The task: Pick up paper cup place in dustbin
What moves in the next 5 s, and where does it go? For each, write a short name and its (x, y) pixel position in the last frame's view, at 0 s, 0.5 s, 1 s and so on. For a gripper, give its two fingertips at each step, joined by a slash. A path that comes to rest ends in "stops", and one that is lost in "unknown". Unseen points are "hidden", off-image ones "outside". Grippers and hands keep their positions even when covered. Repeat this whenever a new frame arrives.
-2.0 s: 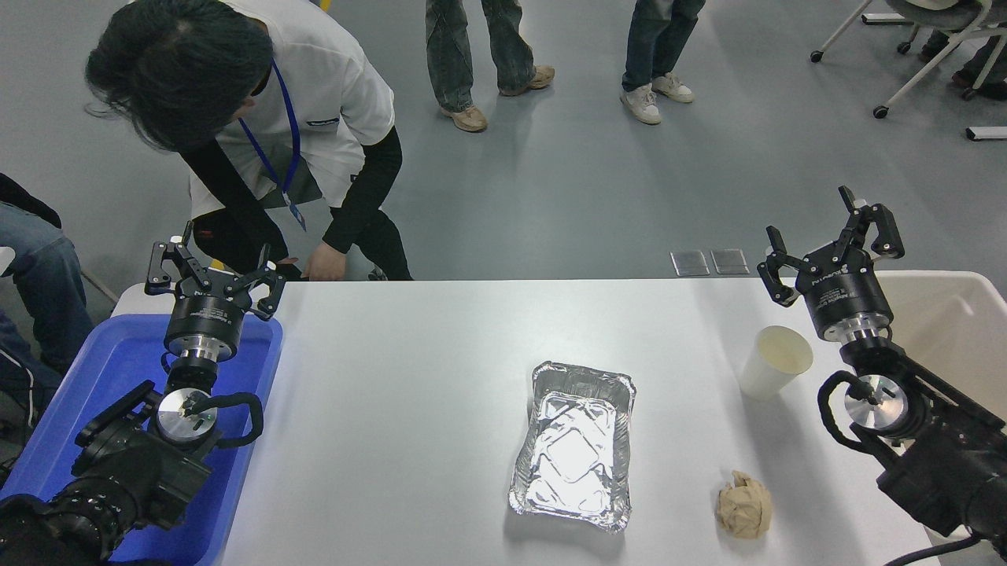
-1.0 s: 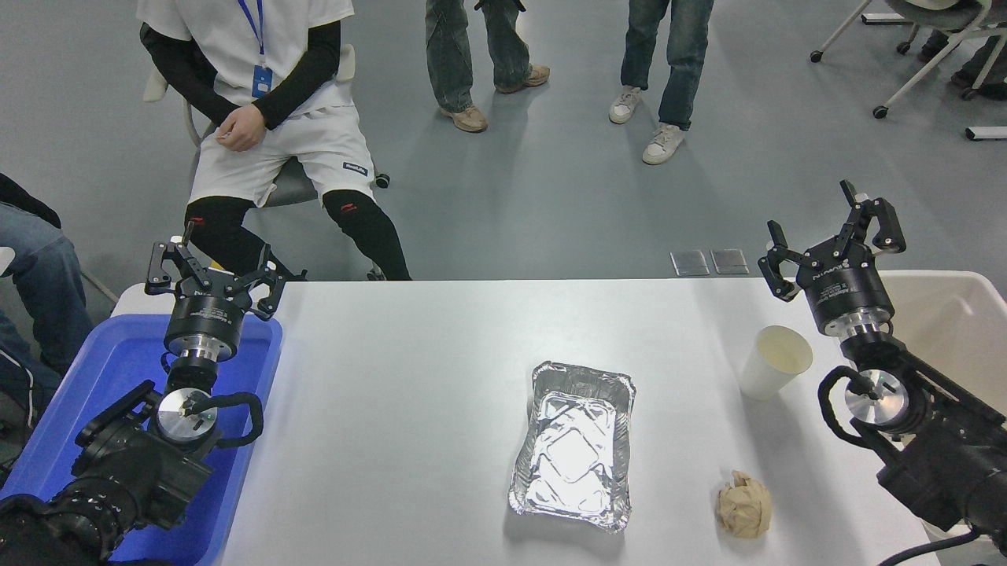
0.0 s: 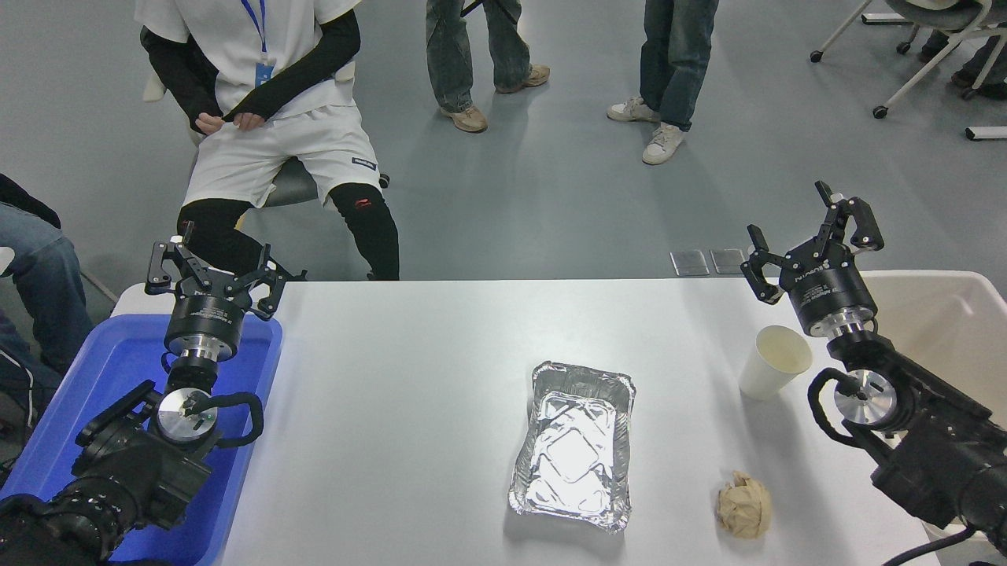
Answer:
robot's right gripper: (811, 186)/(749, 226) (750, 185)/(715, 240) (729, 217)/(731, 272) (765, 222)/(794, 269) (746, 279)/(804, 299) (782, 267)/(859, 264) (798, 270)/(880, 264) (784, 292)/(860, 287) (773, 300)/(841, 297) (779, 328)/(843, 327) (790, 338)/(854, 337)

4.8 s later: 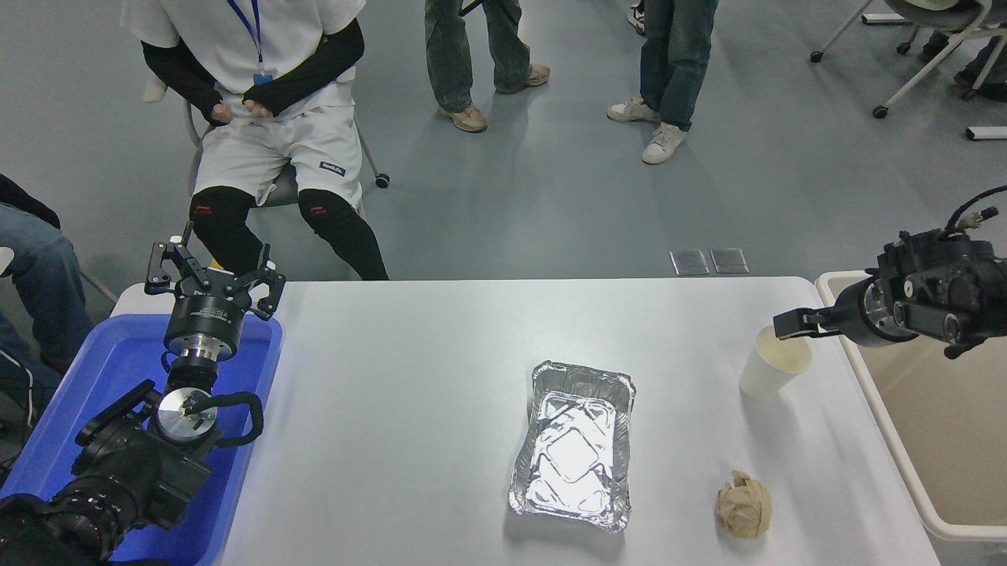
white paper cup: (774, 362) (774, 362) (774, 362) (774, 362) (779, 363) (784, 368) (790, 359) (800, 337) (820, 272) (839, 214) (933, 209)
robot's right gripper: (787, 332)/(851, 332) (785, 343)/(849, 344) (783, 347)/(844, 349) (786, 352)/(827, 359) (810, 365)/(810, 365) (809, 372)/(809, 372) (816, 361)/(816, 361) (835, 330)/(835, 330) (857, 263)/(857, 263) (880, 202)/(880, 202) (988, 207)/(988, 207)

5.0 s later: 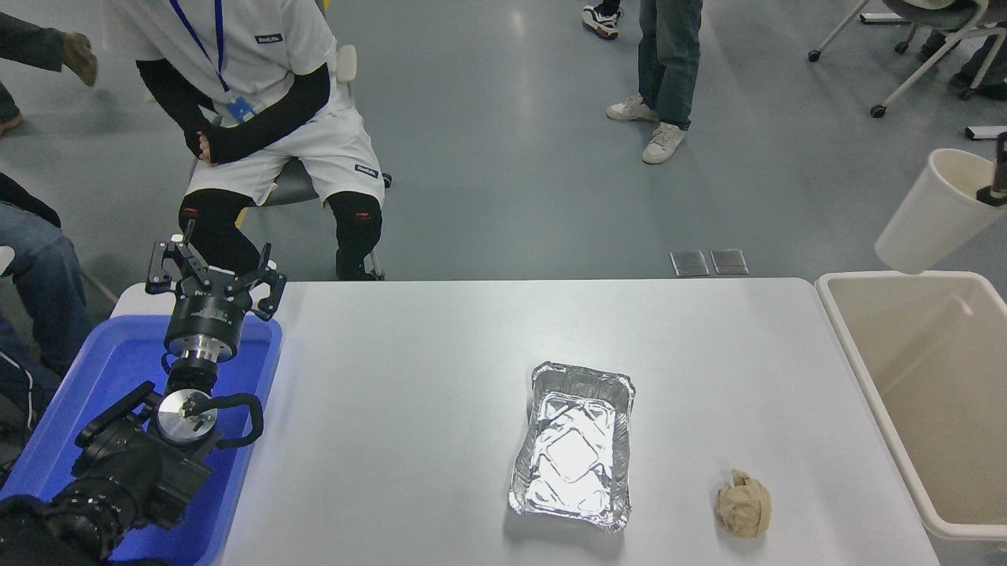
white paper cup: (939, 209) (1005, 287) hidden hidden (1002, 365) (996, 359) (986, 356) (980, 363) (979, 372) hidden hidden
robot's right gripper: (996, 209)/(996, 209) outside outside outside outside outside outside outside outside outside outside

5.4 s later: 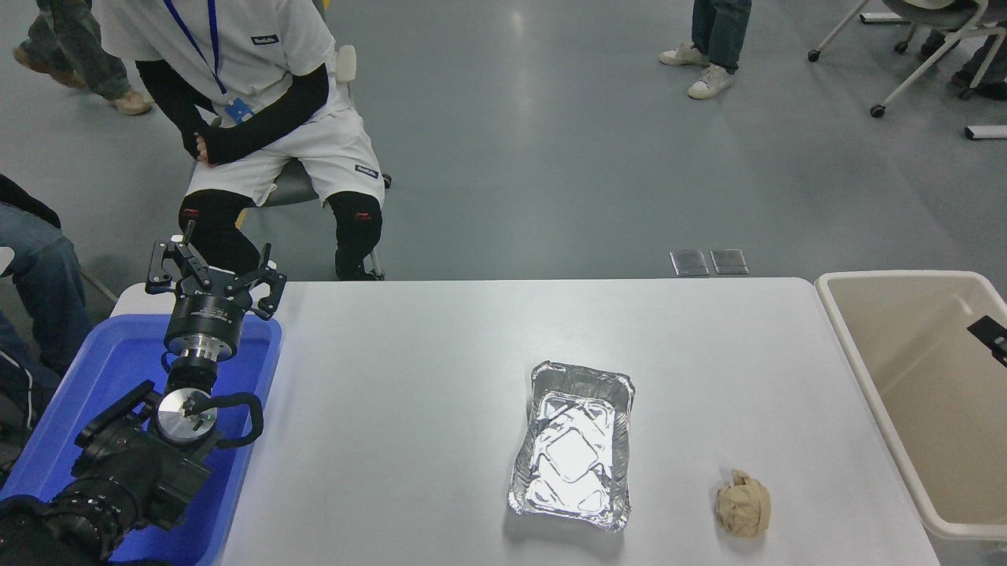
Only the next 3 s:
robot's right gripper: (986, 332)/outside (959, 313)/outside (907, 325)/(972, 361) (862, 315)/(939, 334) (803, 275)/(885, 275) (725, 253)/(802, 245) (709, 261)/(785, 249)

